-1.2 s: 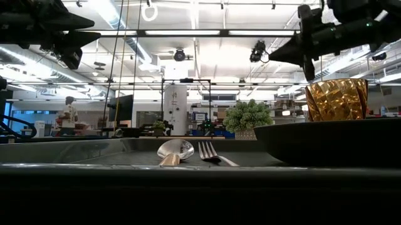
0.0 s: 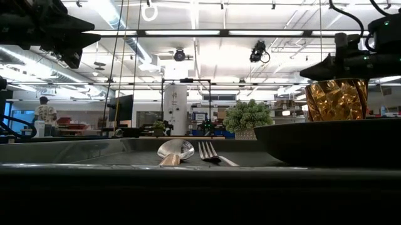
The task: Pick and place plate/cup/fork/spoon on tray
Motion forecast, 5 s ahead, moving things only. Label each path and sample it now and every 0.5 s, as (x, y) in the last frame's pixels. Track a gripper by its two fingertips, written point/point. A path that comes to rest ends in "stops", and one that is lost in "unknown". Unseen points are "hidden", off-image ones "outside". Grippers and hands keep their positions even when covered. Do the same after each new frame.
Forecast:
robot's left gripper: (100, 37)/(94, 27) (100, 40)/(95, 31) (101, 41)/(96, 32) (101, 41)/(96, 32) (101, 41)/(96, 32) (101, 41)/(96, 32) (100, 40)/(95, 31) (101, 40)/(96, 31) (96, 50)/(88, 41) stops
robot's right gripper: (300, 73)/(300, 73) (311, 75)/(311, 75) (318, 70)/(318, 70) (315, 48)/(315, 48) (299, 48)/(299, 48) (299, 40)/(299, 40) (311, 31)/(311, 31) (321, 29)/(321, 29) (318, 48)/(318, 48) (315, 60)/(315, 60) (316, 58)/(315, 59)

